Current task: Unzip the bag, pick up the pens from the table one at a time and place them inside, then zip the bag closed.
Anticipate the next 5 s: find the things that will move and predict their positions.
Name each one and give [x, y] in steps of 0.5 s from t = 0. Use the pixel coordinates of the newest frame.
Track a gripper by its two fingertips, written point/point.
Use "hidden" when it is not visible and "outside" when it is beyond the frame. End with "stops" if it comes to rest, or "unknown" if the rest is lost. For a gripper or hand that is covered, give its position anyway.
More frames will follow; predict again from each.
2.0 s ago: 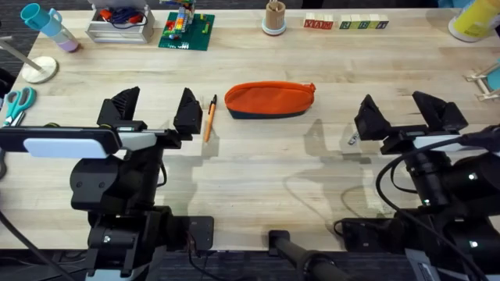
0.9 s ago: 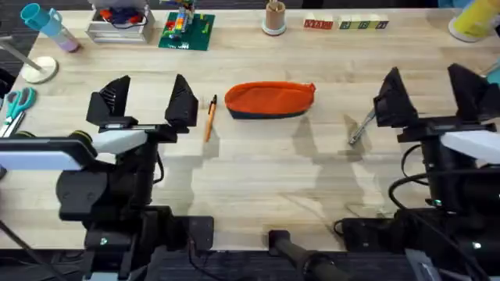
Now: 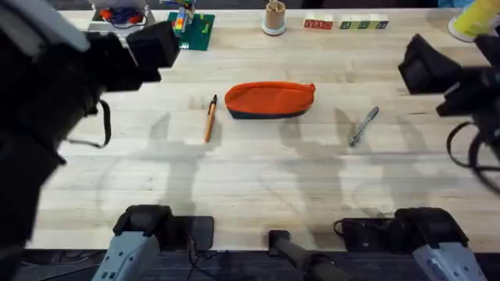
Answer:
robot's left gripper: [100, 34]/[157, 28] [116, 36]/[168, 30] [125, 48]/[174, 44] [132, 48]/[181, 54] [186, 36]/[219, 69] [200, 38]/[221, 64] [209, 50]/[224, 69] [216, 59]/[225, 85] [222, 67]/[226, 97] [224, 74]/[228, 101] [234, 78]/[236, 106]
robot's right gripper: [422, 37]/[480, 38] [391, 29]/[440, 32] [371, 35]/[414, 37] stops

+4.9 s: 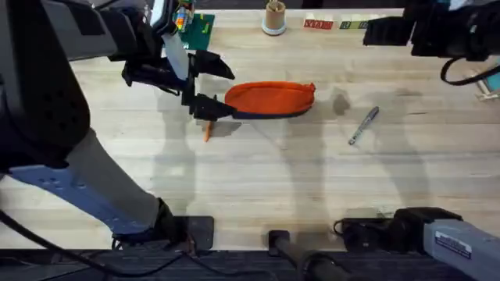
robot's left gripper: [234, 78]/[236, 106] [234, 84]/[235, 99] [235, 91]/[235, 91] stops
robot's right gripper: [370, 36]/[413, 38] [370, 36]/[413, 38] [370, 36]/[413, 38] [370, 36]/[413, 38] [370, 39]/[411, 47] [374, 34]/[403, 63] [355, 43]/[380, 73] [328, 58]/[352, 86] [318, 63]/[341, 90] [311, 66]/[333, 91] [307, 69]/[329, 93]

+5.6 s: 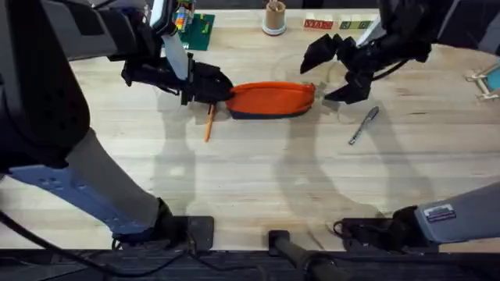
robot's right gripper: [305, 71]/[326, 95] [302, 76]/[323, 97] [305, 84]/[317, 95] [310, 89]/[310, 89] [313, 93]/[313, 94] [320, 85]/[320, 85] [317, 80]/[317, 80] [300, 76]/[300, 76] [280, 73]/[280, 73] [262, 73]/[262, 73] [247, 76]/[247, 76]

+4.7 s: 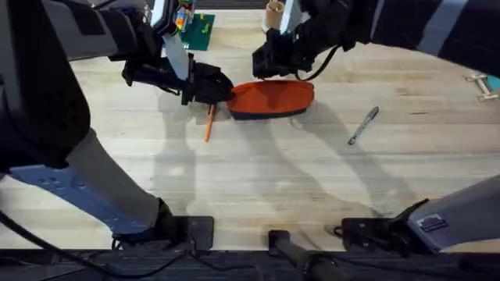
robot's left gripper: [235, 91]/[235, 91] [235, 91]/[235, 91] [235, 91]/[235, 91] [235, 91]/[235, 91] [235, 91]/[235, 91] [235, 91]/[235, 91] [235, 91]/[235, 91] [235, 78]/[236, 106] [234, 78]/[236, 106] [230, 66]/[232, 95] [216, 53]/[223, 82]
robot's right gripper: [258, 73]/[258, 73] [241, 73]/[241, 73] [235, 75]/[235, 75] [235, 75]/[235, 75] [217, 75]/[249, 76] [220, 72]/[251, 69] [244, 57]/[277, 51] [279, 51]/[314, 43] [296, 64]/[329, 50] [319, 70]/[319, 70] [330, 79]/[330, 79]

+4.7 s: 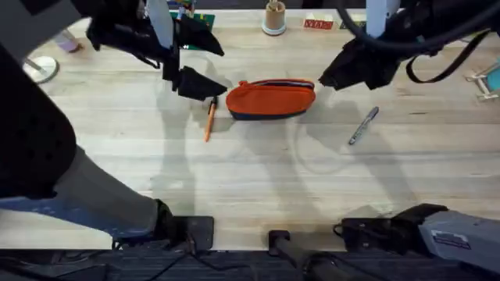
robot's left gripper: [224, 55]/[227, 86] [208, 50]/[219, 79] [180, 41]/[207, 77] [163, 48]/[203, 84] [162, 57]/[202, 93] stops
robot's right gripper: [321, 77]/[321, 77] [334, 78]/[334, 78] [334, 80]/[334, 80] [326, 84]/[326, 84] [312, 86]/[312, 86] [306, 81]/[306, 81] [300, 88]/[300, 88] [296, 95]/[296, 95] [294, 109]/[294, 85] [293, 102]/[295, 80] [297, 68]/[305, 47]

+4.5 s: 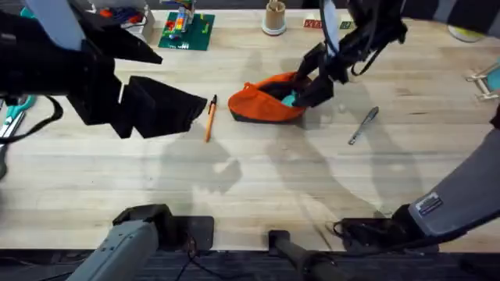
gray pen: [364, 126] [364, 126] [364, 126] [364, 126] [364, 126] [364, 126] [364, 126] [364, 126] [364, 126] [367, 121] [373, 109]
robot's right gripper: [293, 102]/[295, 80] [297, 68]/[305, 47] [320, 47]/[341, 29] [345, 39]/[379, 18] [358, 38]/[396, 24] [388, 52]/[435, 51] [371, 93]/[412, 105] [360, 106]/[392, 126] [356, 112]/[384, 134] [366, 120]/[375, 127] [370, 122]/[370, 122]

